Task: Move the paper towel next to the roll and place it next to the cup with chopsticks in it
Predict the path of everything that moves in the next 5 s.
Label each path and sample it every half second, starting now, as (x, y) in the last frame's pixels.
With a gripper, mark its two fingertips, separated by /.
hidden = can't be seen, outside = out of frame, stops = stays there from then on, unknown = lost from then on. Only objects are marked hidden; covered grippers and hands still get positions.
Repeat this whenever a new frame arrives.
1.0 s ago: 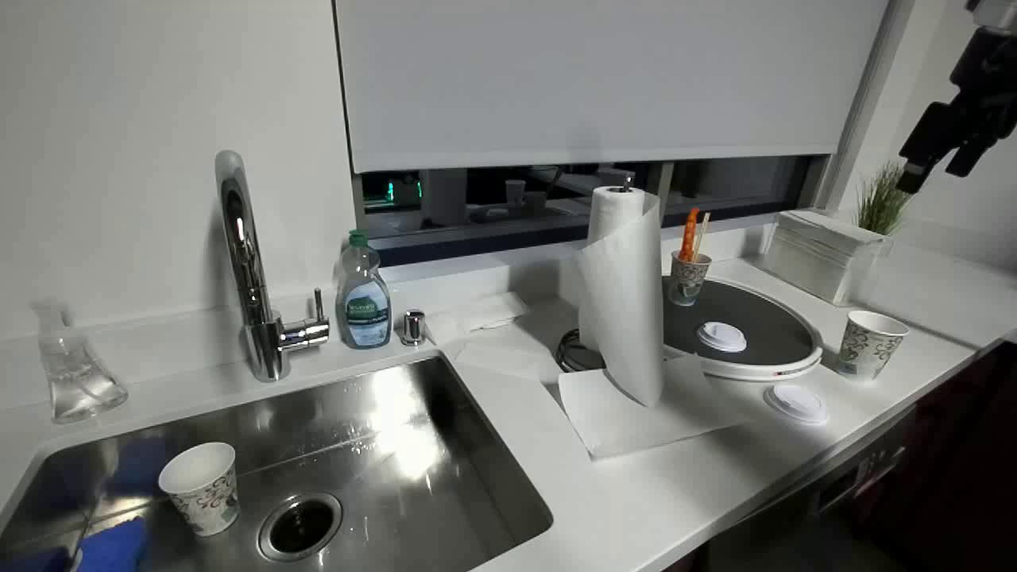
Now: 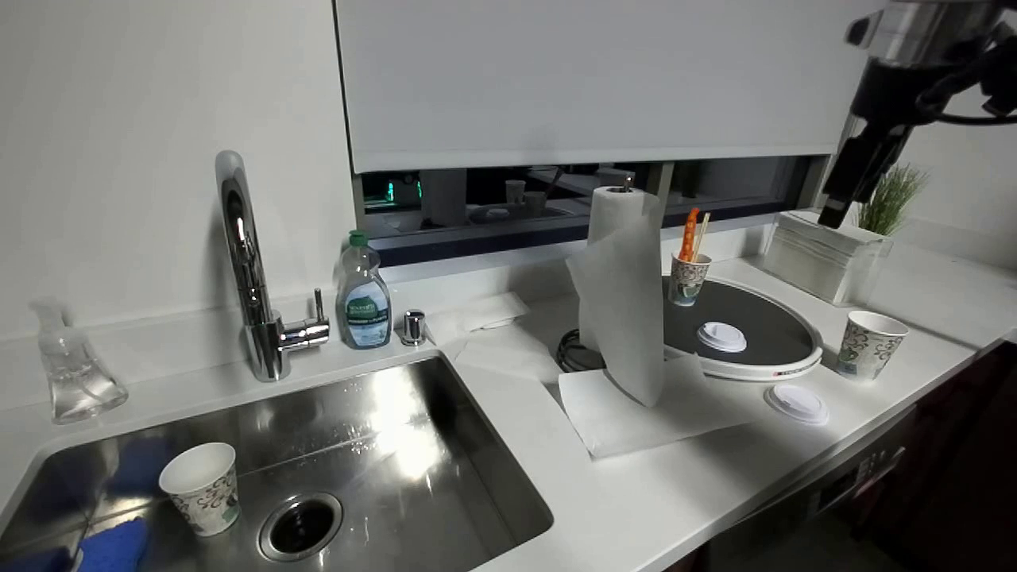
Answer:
white paper towel sheet: (645, 405) (645, 405) (645, 405) (645, 405) (645, 405) (645, 405) (645, 405) (647, 403) (651, 400) (671, 394) (752, 393)
gripper: (856, 200)/(829, 224) (825, 221)/(806, 246) (736, 280)/(732, 312) (688, 368)/(705, 411) (673, 356)/(692, 402) (670, 376)/(694, 431) (696, 385)/(718, 439) (686, 401)/(700, 436) (675, 422)/(680, 435) (680, 411)/(680, 411) (773, 386)/(773, 386)

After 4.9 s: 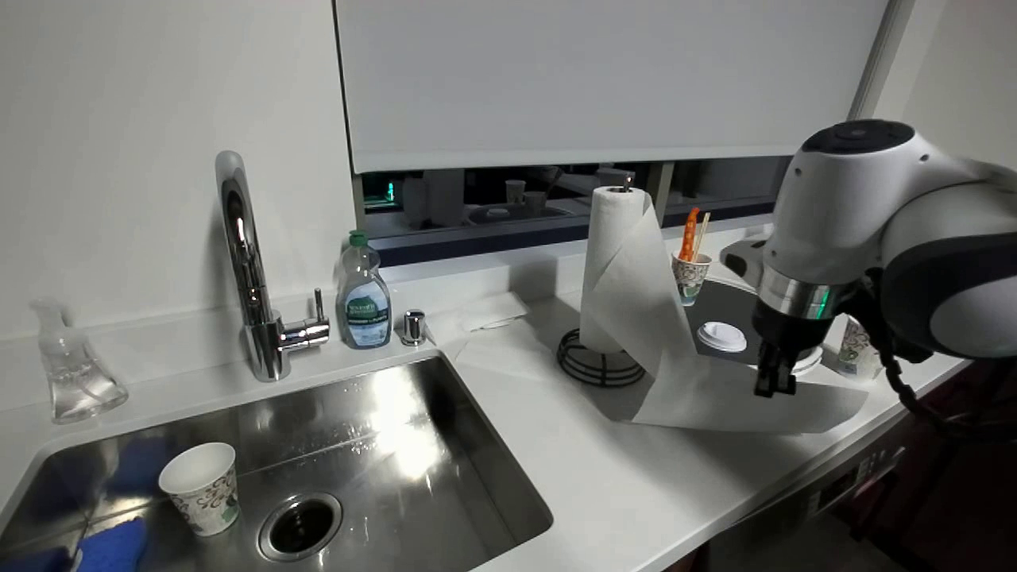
white paper towel sheet: (748, 394) (773, 389) (843, 357) (885, 288) (895, 251) (890, 231) (863, 232) (830, 240) (797, 250) (763, 259) (734, 287)
gripper: (760, 390)/(760, 390) (779, 383)/(779, 384) (868, 348)/(868, 349) (906, 255)/(905, 255) (917, 226)/(916, 226) (909, 193)/(909, 193) (878, 205)/(878, 205) (848, 197)/(847, 198) (803, 199)/(802, 199) (761, 231)/(761, 232) (735, 264)/(731, 272)

